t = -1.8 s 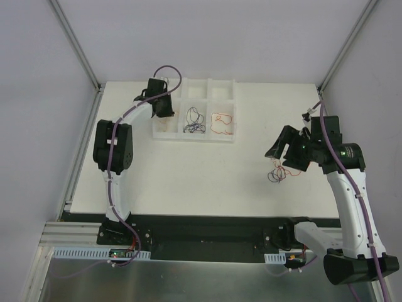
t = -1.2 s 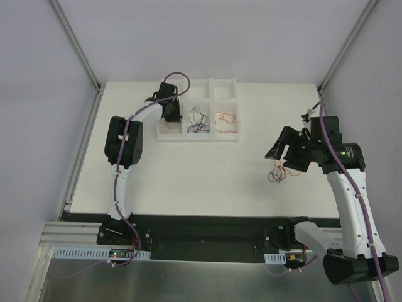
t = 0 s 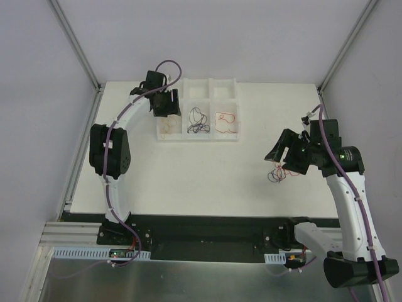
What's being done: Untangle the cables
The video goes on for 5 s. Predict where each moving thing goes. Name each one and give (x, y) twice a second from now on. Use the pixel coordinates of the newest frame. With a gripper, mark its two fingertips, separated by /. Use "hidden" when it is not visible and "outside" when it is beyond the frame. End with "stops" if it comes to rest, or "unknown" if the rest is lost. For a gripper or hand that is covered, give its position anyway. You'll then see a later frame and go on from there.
yellow cable: (168, 126) (167, 132) (168, 132) (168, 132) (168, 132) (168, 132) (169, 129) (175, 116) (178, 113) (175, 117) (173, 121)
robot's left gripper: (168, 115)/(180, 114) (166, 113)/(179, 111) (154, 136)/(168, 126) (155, 141)/(163, 131) (159, 143)/(162, 133) (160, 139)/(161, 132) (163, 127)/(163, 126) (175, 110)/(176, 109) (180, 100)/(181, 99) (171, 108)/(171, 107) (167, 115)/(170, 111)

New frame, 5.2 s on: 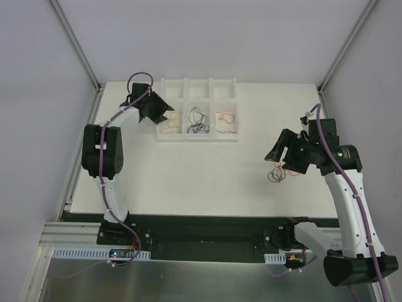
long red cable: (291, 165) (291, 165) (291, 165) (248, 178) (227, 184) (225, 184) (224, 185) (240, 148) (258, 118) (253, 120) (233, 106)
short dark purple cable: (276, 176) (276, 176) (276, 176) (219, 187) (202, 195) (201, 196) (200, 196) (199, 185) (186, 184) (181, 184) (180, 184)
robot's left gripper: (166, 117)/(172, 109) (165, 115)/(172, 105) (189, 157)/(199, 152) (184, 160)/(194, 157) (183, 169)/(196, 167) (203, 181)/(217, 186) (197, 186)/(207, 191) (182, 184)/(184, 185) (172, 181)/(174, 181) (164, 175)/(174, 174) (162, 163)/(176, 161)
robot's right gripper: (267, 158)/(283, 165) (272, 158)/(289, 167) (279, 167)/(291, 171) (223, 183)/(227, 182) (236, 169)/(250, 171) (244, 190)/(250, 191) (245, 181)/(245, 181) (273, 115)/(273, 115) (283, 80)/(283, 80) (286, 67)/(286, 67) (252, 71)/(252, 71)

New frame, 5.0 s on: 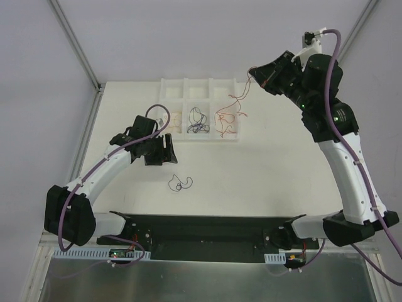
long red cable: (233, 106) (224, 113) (229, 98) (227, 108) (225, 117) (224, 121) stops
short dark purple cable: (180, 184) (180, 184) (180, 184) (180, 184) (180, 184) (180, 184) (180, 184) (181, 184) (181, 184) (188, 159) (195, 125)
robot's left gripper: (162, 163)/(176, 161) (166, 157)/(180, 155) (166, 153)/(180, 153) (164, 152)/(178, 154) (164, 151)/(178, 153) (165, 157)/(179, 157) (164, 166)/(179, 164) (164, 173)/(178, 170) (168, 182)/(179, 179) (184, 168)/(185, 168) (190, 114)/(190, 114)
robot's right gripper: (251, 70)/(251, 70) (233, 74)/(233, 74) (239, 55)/(239, 55) (234, 80)/(234, 80) (228, 101)/(228, 101) (222, 113)/(223, 114) (222, 112)/(236, 117) (228, 134)/(244, 137) (216, 174)/(229, 171) (219, 168)/(233, 165) (239, 145)/(254, 146)

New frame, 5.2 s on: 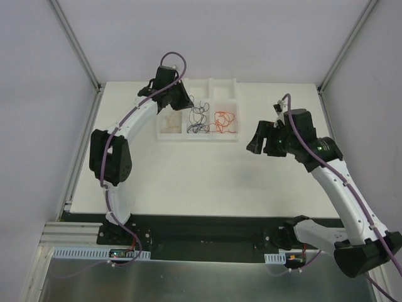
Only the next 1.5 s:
short dark purple cable: (199, 109) (198, 121) stops
robot's left gripper: (192, 105)/(193, 105) (185, 117)/(195, 113) (185, 131)/(196, 128) (157, 80)/(180, 83)
robot's right gripper: (248, 147)/(263, 149) (254, 148)/(270, 150) (256, 144)/(277, 146) (283, 126)/(308, 130)

